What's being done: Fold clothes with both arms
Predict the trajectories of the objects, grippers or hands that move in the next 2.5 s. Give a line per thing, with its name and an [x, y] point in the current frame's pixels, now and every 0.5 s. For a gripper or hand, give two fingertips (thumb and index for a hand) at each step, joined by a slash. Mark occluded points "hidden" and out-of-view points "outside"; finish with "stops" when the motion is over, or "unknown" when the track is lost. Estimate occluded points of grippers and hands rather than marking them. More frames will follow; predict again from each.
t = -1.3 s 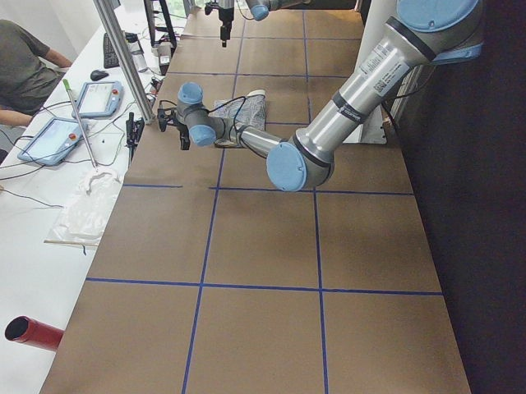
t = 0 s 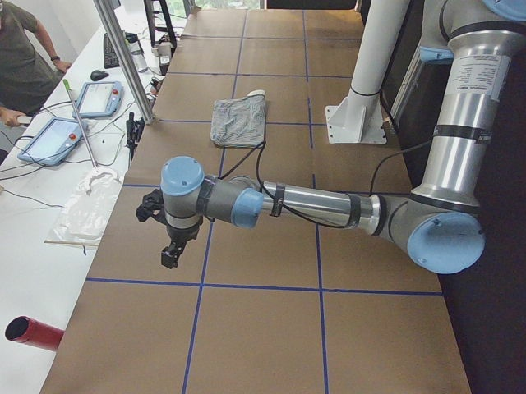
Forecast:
human hand on the left: [24, 115]/[20, 125] [32, 112]/[30, 120] [39, 109]/[41, 115] [47, 107]/[51, 110] [44, 111]/[48, 115] [42, 114]/[45, 119]
human hand on the right: [63, 71]/[68, 72] [65, 71]/[70, 72] [68, 71]/[73, 72] [70, 71]/[75, 72] [69, 76]/[74, 77] [68, 80]/[73, 81]
robot's left gripper: [174, 264]/[192, 239] [194, 294]/[212, 267] [212, 296]/[225, 267] [222, 296]/[233, 266] stops

